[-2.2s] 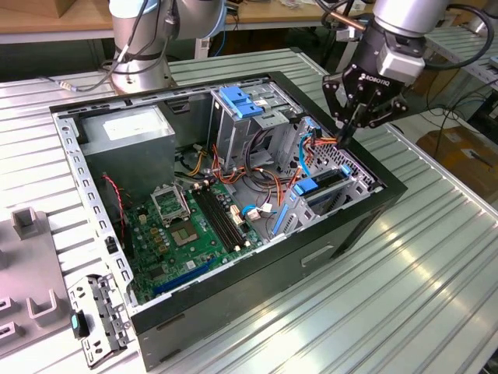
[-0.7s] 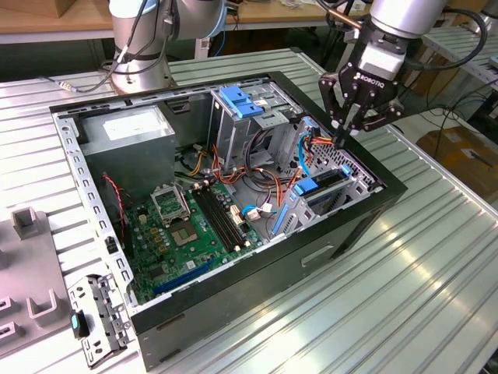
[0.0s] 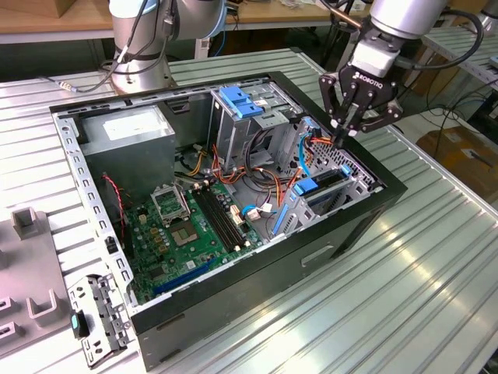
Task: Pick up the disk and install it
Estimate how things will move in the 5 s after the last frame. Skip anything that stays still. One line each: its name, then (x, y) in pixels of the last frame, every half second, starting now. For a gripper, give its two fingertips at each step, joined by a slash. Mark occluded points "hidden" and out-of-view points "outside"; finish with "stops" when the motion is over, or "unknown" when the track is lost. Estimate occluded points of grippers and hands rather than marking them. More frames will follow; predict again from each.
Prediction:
multicolored SATA power cable: (321, 141) (321, 141) (320, 141) (320, 142) (319, 142) (318, 142) (319, 143) (319, 146) (318, 150) (315, 153) (314, 153)
gripper: (337, 139)/(341, 141) (336, 139)/(340, 141) (336, 139)/(340, 141) (335, 139)/(339, 142) (334, 140)/(338, 142) (332, 140)/(336, 143) (332, 141)/(335, 144) (337, 146)/(339, 149) (335, 151)/(338, 154) (328, 155)/(331, 158) (328, 155)/(331, 158)

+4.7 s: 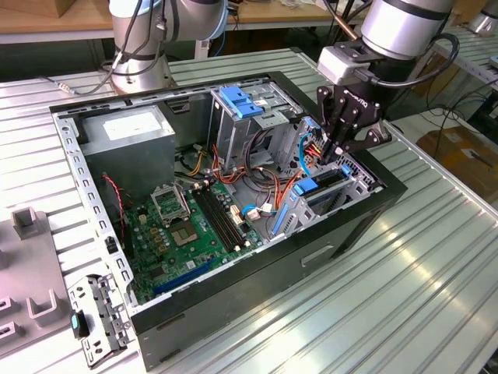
gripper: (328, 155)/(331, 158) (328, 155)/(331, 158) (329, 155)/(331, 158) (330, 157)/(333, 160) (331, 159)/(334, 162) (333, 159)/(336, 162) (333, 160)/(336, 164) (333, 162)/(335, 165) (334, 163)/(336, 166) stops

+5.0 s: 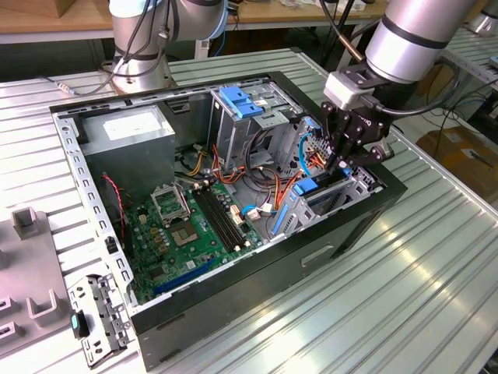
gripper: (332, 166)/(335, 169) (331, 167)/(334, 170) (330, 166)/(335, 171) (333, 159)/(339, 165) (336, 160)/(338, 162) (337, 161)/(337, 161) (337, 160)/(337, 161) (337, 160)/(337, 161) (335, 161)/(335, 161) (336, 158)/(336, 158) (341, 149)/(341, 149)

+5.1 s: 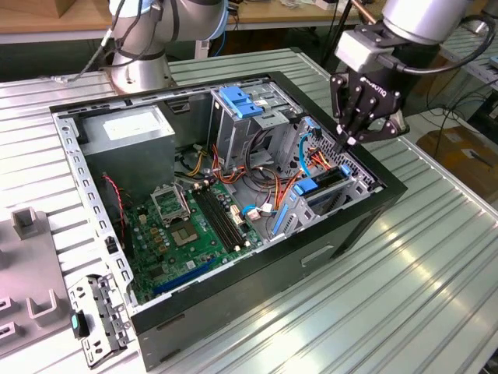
gripper: (342, 147)/(342, 147) (341, 141)/(342, 141) (333, 135)/(334, 135) (323, 125)/(323, 125) (317, 123)/(318, 123) (316, 124)/(319, 126) (316, 127)/(321, 132) (315, 131)/(321, 135) (314, 134)/(320, 139) (317, 138)/(319, 140) (317, 140)/(320, 142)

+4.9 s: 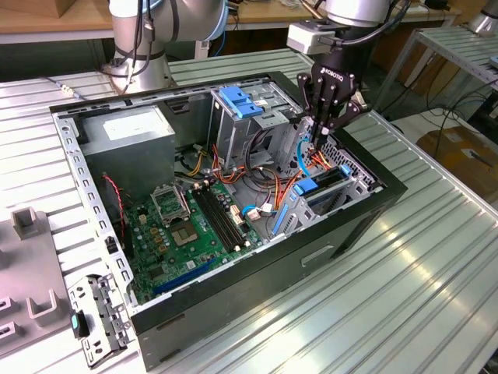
gripper: (317, 140)/(320, 142) (317, 140)/(320, 142) (314, 142)/(317, 144) (312, 145)/(314, 147) (315, 150)/(318, 152) (321, 158)/(324, 160) (328, 166)/(331, 168) (329, 168)/(332, 171) (323, 163)/(326, 166) (315, 155)/(318, 158) (315, 154)/(317, 157)

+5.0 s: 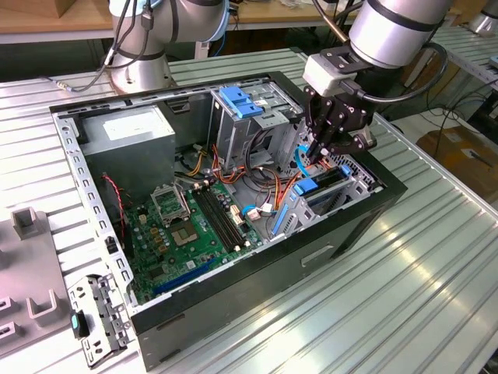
gripper: (315, 154)/(317, 157) (315, 154)/(317, 157) (314, 154)/(317, 157) (314, 154)/(317, 157) (314, 153)/(316, 156) (316, 152)/(318, 155) (317, 153)/(319, 156) (322, 159)/(325, 162) (324, 160)/(326, 163) stops

